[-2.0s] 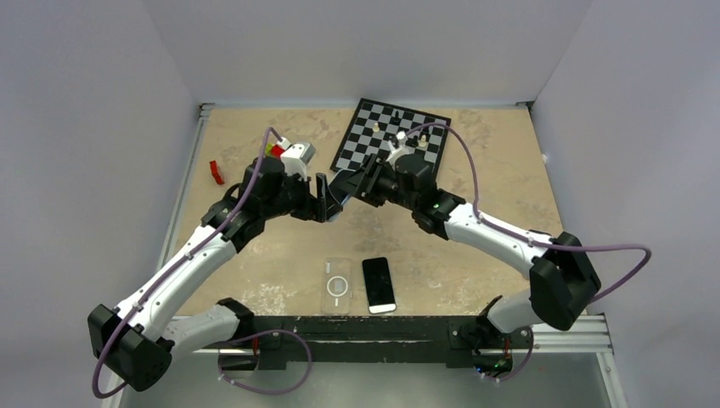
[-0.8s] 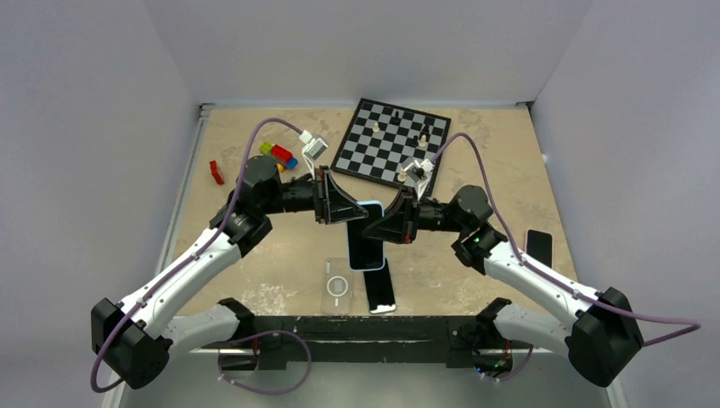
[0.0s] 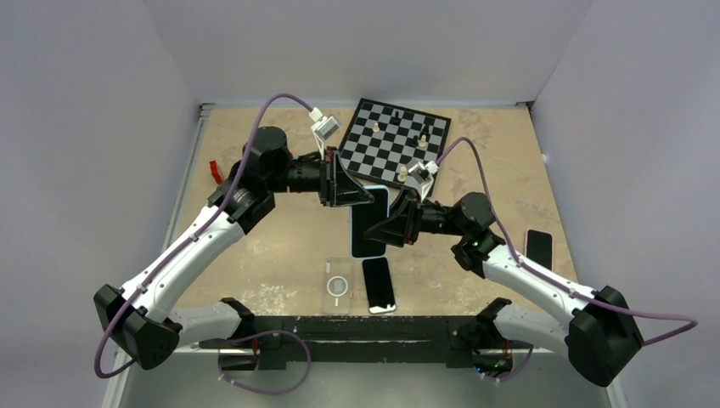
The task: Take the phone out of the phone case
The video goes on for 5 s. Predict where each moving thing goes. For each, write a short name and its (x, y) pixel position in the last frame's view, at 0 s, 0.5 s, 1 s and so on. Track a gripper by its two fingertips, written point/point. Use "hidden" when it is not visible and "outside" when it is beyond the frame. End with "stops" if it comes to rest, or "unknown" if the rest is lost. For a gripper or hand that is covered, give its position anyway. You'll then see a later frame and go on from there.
black phone: (370, 222) (365, 219) (358, 219) (351, 222) (347, 223) (346, 225) (348, 224) (349, 214) (342, 185) (336, 161) (341, 154)
light blue phone case: (370, 222) (365, 219) (358, 219) (351, 222) (347, 223) (346, 225) (348, 224) (349, 214) (342, 185) (336, 161) (341, 154)
robot's left gripper: (373, 195)/(374, 197) (371, 196)/(374, 201) (370, 198)/(371, 200) (360, 202)/(361, 203) (356, 202)/(357, 203) (355, 203)/(356, 204) (359, 206)/(359, 206) (365, 192)/(364, 191) (355, 162)/(354, 160) (336, 135)/(335, 134) (338, 130)/(338, 129)
robot's right gripper: (363, 233)/(363, 228) (360, 232)/(360, 230) (354, 228)/(353, 226) (366, 245)/(365, 228) (360, 267)/(357, 262) (361, 267)/(357, 259) (363, 268)/(362, 266) (363, 258)/(361, 256) (352, 224)/(351, 222) (349, 222)/(351, 199) (340, 199)/(342, 190)

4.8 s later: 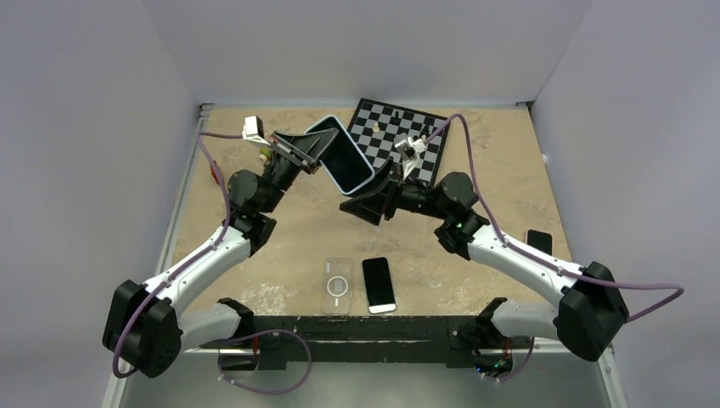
black phone: (341, 154) (342, 154) (342, 154) (337, 155) (335, 159) (336, 166) (339, 174) stops
light blue phone case: (341, 154) (342, 154) (342, 154) (337, 155) (335, 159) (336, 166) (339, 174) stops
robot's left gripper: (336, 130)/(336, 129) (338, 130)/(338, 129) (338, 130)/(337, 129) (333, 129)/(332, 127) (334, 140)/(333, 137) (335, 152)/(334, 150) (345, 156)/(344, 155) (348, 156)/(348, 155) stops
robot's right gripper: (340, 205)/(343, 191) (343, 196)/(343, 187) (342, 193)/(343, 187) (338, 190)/(339, 189) (335, 193)/(336, 191) (347, 225)/(351, 207) (366, 223)/(363, 206) (363, 223)/(358, 210) (363, 219)/(359, 212) (362, 219)/(358, 210) (358, 217)/(358, 216)

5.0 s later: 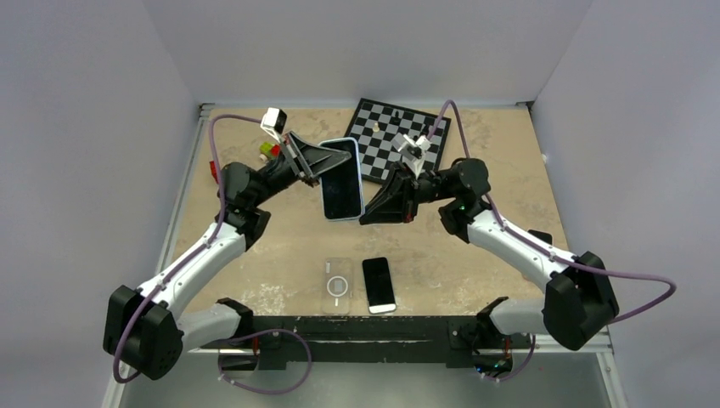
black phone: (341, 179) (336, 177) (335, 180) (334, 182) (332, 184) (332, 185) (334, 183) (352, 171) (359, 175) (362, 181) (359, 176)
light blue phone case: (341, 179) (336, 177) (335, 180) (334, 182) (332, 184) (332, 185) (334, 183) (352, 171) (357, 173) (359, 179) (347, 172)
robot's left gripper: (351, 155)/(350, 153) (346, 152)/(345, 151) (342, 156)/(342, 155) (340, 159)/(340, 158) (339, 160)/(339, 159) (339, 162)/(340, 160) (344, 161)/(345, 160) (348, 179)/(350, 184) (345, 194)/(347, 209) (348, 201)/(348, 215) (344, 184)/(346, 185)
robot's right gripper: (358, 217)/(358, 217) (356, 214)/(354, 203) (363, 210)/(364, 207) (357, 208)/(357, 206) (355, 210)/(355, 207) (347, 214)/(347, 212) (336, 205)/(336, 205) (354, 194)/(354, 194) (362, 201)/(362, 201) (366, 206)/(366, 206) (356, 198)/(356, 198)

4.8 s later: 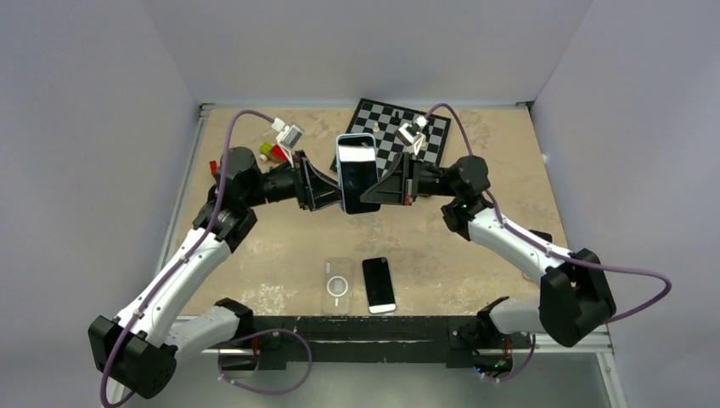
black phone: (359, 175) (360, 179) (378, 178) (380, 188) (381, 192) (385, 234) (402, 276) (402, 279) stops
light blue phone case: (357, 172) (326, 172) (331, 254) (335, 273) (335, 283) (331, 284) stops
robot's left gripper: (346, 188)/(350, 193) (319, 186)/(322, 185) (324, 271)/(327, 271) (327, 284)/(329, 284) (327, 293)/(329, 293) (320, 293)/(339, 289) (314, 292)/(339, 287) (308, 279)/(334, 277) (298, 257)/(326, 258) (301, 233)/(329, 238) (307, 229)/(332, 238)
robot's right gripper: (359, 199)/(359, 199) (360, 202)/(360, 202) (382, 196)/(383, 196) (381, 208)/(382, 208) (382, 212)/(382, 211) (386, 253)/(387, 253) (407, 295)/(408, 296) (404, 295)/(406, 296) (401, 293)/(424, 296) (442, 225)/(470, 244) (544, 241)/(544, 241)

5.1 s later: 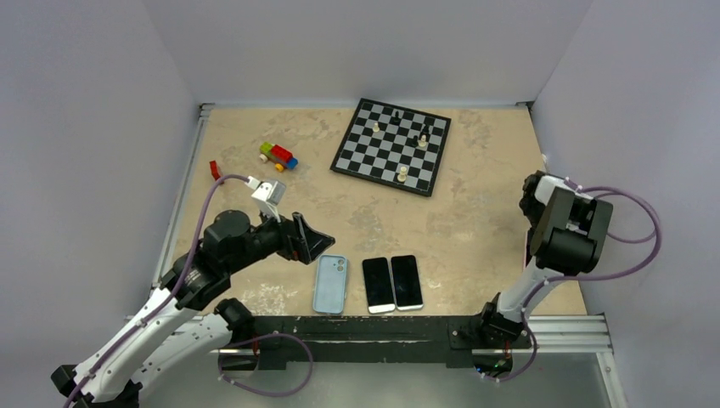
phone in pink case: (539, 256) (539, 256) (538, 255) (519, 248) (515, 249) (507, 250) (488, 249) (488, 250) (485, 249) (472, 247) (464, 249)
robot's right gripper: (551, 259)/(551, 259) (565, 265)/(565, 265) (559, 260)/(559, 260) (521, 221)/(528, 227) (544, 246)/(544, 246) (524, 256)/(524, 256) (495, 215)/(514, 236) (481, 227)/(504, 247) (472, 227)/(497, 244) (463, 224)/(488, 242) (454, 225)/(476, 246)

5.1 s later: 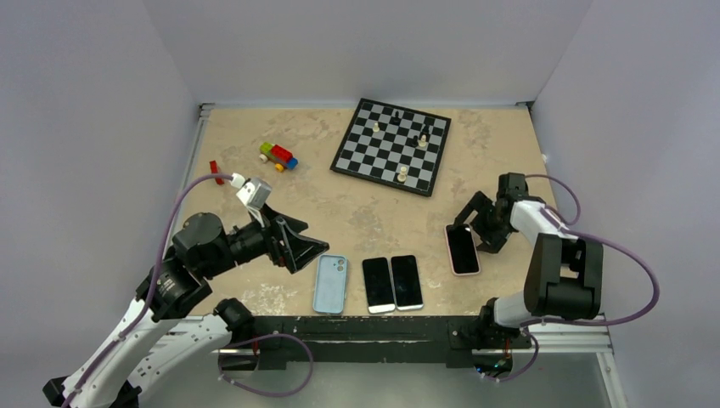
phone in pink case: (462, 249) (460, 249) (458, 250) (458, 250) (456, 237) (432, 220) (386, 204) (361, 198) (350, 202) (353, 205) (360, 207)
robot's left gripper: (308, 224)/(328, 243) (307, 224)/(327, 243) (307, 224)/(327, 243) (302, 224)/(322, 243) (311, 213)/(335, 226) (341, 180)/(362, 181) (331, 181)/(353, 183) (333, 187)/(356, 189) (346, 190)/(354, 191) (352, 193)/(355, 194) (366, 197)/(367, 199)
robot's right gripper: (454, 227)/(477, 248) (448, 240)/(472, 260) (445, 246)/(470, 261) (444, 250)/(469, 259) (443, 248)/(468, 256) (431, 212)/(452, 218) (368, 217)/(386, 218) (347, 204)/(365, 205) (335, 209)/(355, 208) (343, 211)/(368, 206) (380, 235)/(397, 224)

